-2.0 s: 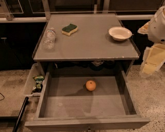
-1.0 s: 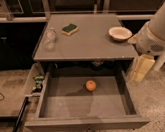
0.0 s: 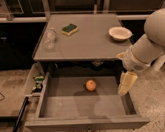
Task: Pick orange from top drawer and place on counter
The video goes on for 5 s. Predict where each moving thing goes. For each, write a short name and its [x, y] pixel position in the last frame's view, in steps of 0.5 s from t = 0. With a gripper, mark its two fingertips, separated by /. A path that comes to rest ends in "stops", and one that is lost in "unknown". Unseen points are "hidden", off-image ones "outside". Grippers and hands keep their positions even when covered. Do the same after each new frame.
robot gripper: [116, 56]/[121, 94] [115, 61]/[119, 96] [111, 67]/[110, 97] [106, 71]/[103, 99] [100, 71]/[98, 100] [97, 73]/[95, 100] [94, 74]/[92, 101] [91, 77]/[90, 97] [88, 81]/[87, 93] [88, 81]/[87, 92] [87, 80]/[86, 92]

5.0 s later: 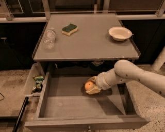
orange: [90, 86] [91, 82] [94, 76] [97, 69] [98, 63] [97, 56] [94, 44] [88, 38] [85, 37] [84, 38] [84, 39]
robot gripper: [87, 80]/[86, 92] [88, 76]/[87, 89] [91, 70]/[90, 83] [94, 62]/[93, 76] [95, 57]/[95, 71] [93, 50]/[94, 63] [90, 38]/[91, 51] [84, 33]/[85, 45] [82, 32]/[82, 44] [81, 33]/[81, 45] [81, 34]/[81, 46]

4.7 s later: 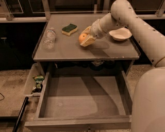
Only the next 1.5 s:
robot gripper: [81, 33]/[81, 45] [81, 34]/[81, 46] [83, 30]/[83, 49] [84, 26]/[85, 52]

